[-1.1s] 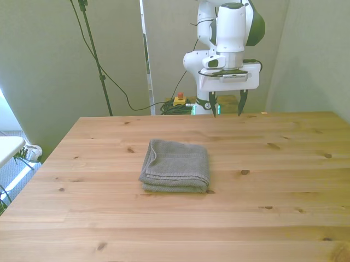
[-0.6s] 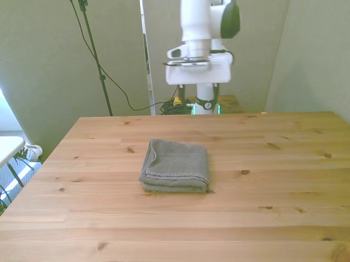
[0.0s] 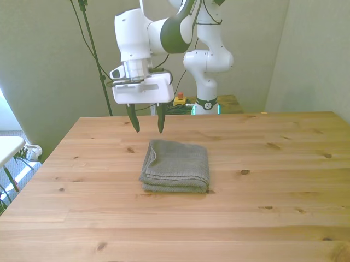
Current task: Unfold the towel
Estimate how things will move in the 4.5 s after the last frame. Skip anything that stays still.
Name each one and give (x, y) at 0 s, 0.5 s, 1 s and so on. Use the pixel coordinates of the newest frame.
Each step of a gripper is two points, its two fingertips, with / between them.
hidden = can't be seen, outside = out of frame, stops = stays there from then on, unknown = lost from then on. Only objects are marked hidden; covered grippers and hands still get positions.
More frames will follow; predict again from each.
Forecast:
gray towel: (176, 166) (176, 166) (176, 166) (176, 166) (176, 166) (177, 166) (186, 165) (200, 166) (216, 168) (217, 169)
gripper: (138, 132)/(158, 133) (141, 146)/(161, 145) (150, 149)/(170, 146) (152, 147)/(170, 144) (155, 146)/(165, 144) (163, 142)/(164, 141) (205, 128)/(205, 128) (238, 136)/(238, 136) (254, 137)/(254, 137) (260, 136)/(261, 134)

